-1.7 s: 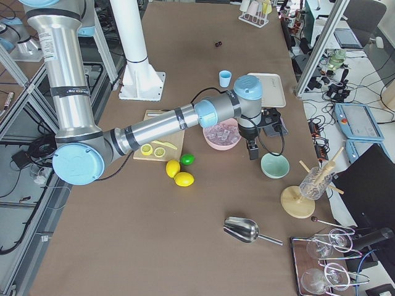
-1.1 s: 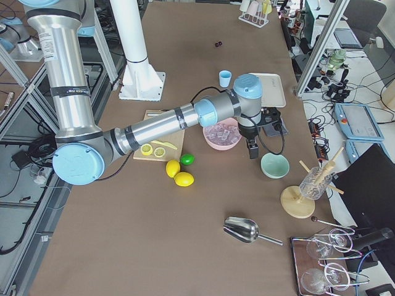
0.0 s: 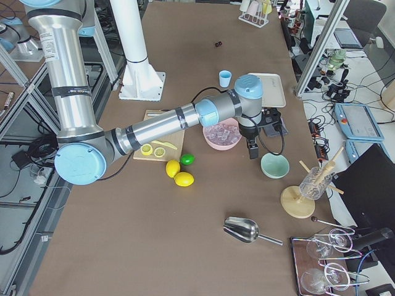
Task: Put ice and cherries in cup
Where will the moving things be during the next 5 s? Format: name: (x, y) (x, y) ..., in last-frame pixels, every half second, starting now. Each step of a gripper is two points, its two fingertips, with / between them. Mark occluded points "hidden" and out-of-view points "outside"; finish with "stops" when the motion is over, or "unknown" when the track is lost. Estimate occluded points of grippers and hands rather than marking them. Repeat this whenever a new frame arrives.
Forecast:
clear ice cube: (224, 135) (224, 135) (224, 135) (224, 135) (224, 135) (224, 135) (224, 135) (225, 132) (232, 117) (239, 102) (244, 88)
robot's right gripper: (248, 140)/(253, 158) (248, 130)/(254, 147) (249, 119)/(256, 133) (241, 112)/(246, 125) (231, 121)/(235, 132) (223, 127)/(226, 138) (221, 130)/(224, 139) (223, 131)/(224, 135) (227, 127)/(228, 131) (238, 112)/(240, 116) (242, 81)/(244, 85)

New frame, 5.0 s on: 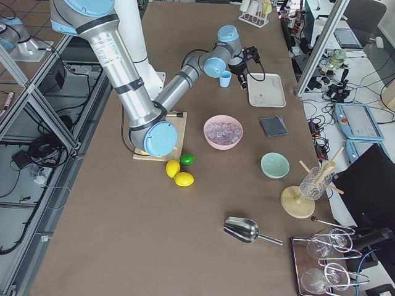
clear ice cube: (245, 89) (238, 78) (231, 71) (226, 73) hidden hidden hidden hidden hidden hidden hidden
robot's right gripper: (242, 83)/(244, 87) (235, 67)/(237, 70) (228, 67)/(230, 70) (224, 69)/(226, 73) (225, 63)/(231, 73) (236, 73)/(244, 84) (237, 88)/(245, 99) (231, 107)/(239, 118) (225, 120)/(234, 131) (220, 128)/(228, 137) (216, 132)/(222, 139)

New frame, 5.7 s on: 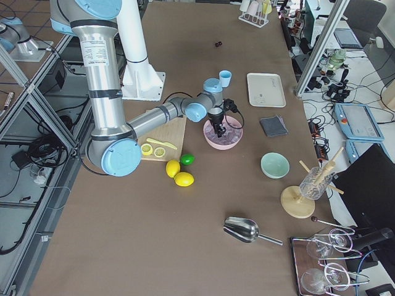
clear ice cube: (221, 137) (229, 129) (237, 116) (242, 92) (241, 79) (236, 75) (232, 70) hidden hidden hidden hidden
robot's right gripper: (217, 133)/(220, 137) (221, 129)/(223, 132) (235, 114)/(238, 118) (242, 88)/(244, 91) (239, 69)/(241, 72) (235, 64)/(237, 67) (229, 67)/(231, 70) (225, 67)/(229, 73) (228, 65)/(235, 74) (235, 75)/(244, 86) (237, 93)/(245, 104)

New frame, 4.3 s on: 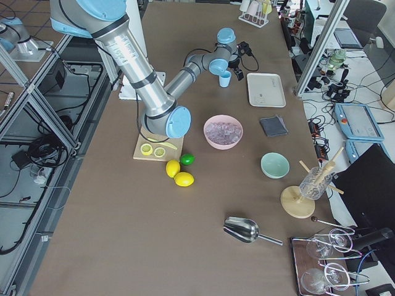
clear ice cube: (222, 131) (222, 131) (222, 131) (222, 131) (222, 131) (222, 131) (222, 131) (222, 131) (224, 127) (233, 115) (234, 101)
robot's right gripper: (232, 69)/(240, 80) (236, 83)/(245, 94) (237, 103)/(244, 114) (235, 117)/(241, 128) (229, 121)/(234, 132) (223, 121)/(227, 132) (219, 123)/(222, 133) (220, 128)/(221, 131) (223, 126)/(223, 129) (232, 115)/(232, 119) (240, 86)/(241, 90)

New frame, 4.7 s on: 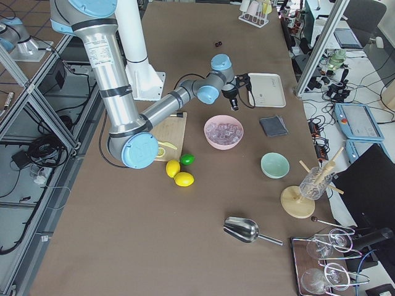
clear ice cube: (236, 110) (233, 96) (231, 82) (229, 68) hidden hidden hidden hidden hidden hidden hidden
robot's left gripper: outside outside outside outside outside outside outside outside/(237, 5) (235, 13)/(235, 18) (227, 26)/(227, 31) (224, 35)/(223, 40)
robot's right gripper: (235, 107)/(236, 110) (239, 76)/(240, 79) (233, 63)/(234, 66) (228, 63)/(229, 65) (228, 69)/(229, 71) (228, 64)/(232, 72) (237, 68)/(244, 80) (251, 88)/(261, 101) (256, 109)/(266, 124) (255, 117)/(266, 132) (252, 122)/(263, 137)

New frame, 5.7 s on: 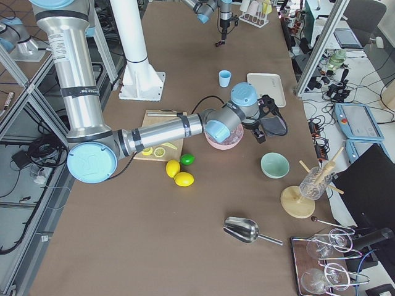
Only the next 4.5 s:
pair of dark cherries: (218, 44) (218, 44) (218, 44) (219, 44) (220, 45) (230, 45) (239, 46) (237, 62) (232, 67) (226, 71)
robot's left gripper: (224, 39)/(222, 44) (223, 39)/(222, 44) (222, 41)/(221, 45) (220, 42)/(220, 43) (223, 39)/(222, 40) (233, 32)/(232, 33) (242, 38)/(241, 39) (240, 54)/(239, 55) (230, 65)/(229, 67) (228, 66)/(227, 67)
robot's right gripper: (249, 125)/(259, 140) (248, 126)/(259, 141) (248, 126)/(259, 141) (249, 126)/(260, 141) (250, 126)/(260, 141) (248, 129)/(258, 145) (246, 133)/(255, 149) (246, 134)/(255, 151) (245, 137)/(254, 153) (243, 140)/(251, 156)

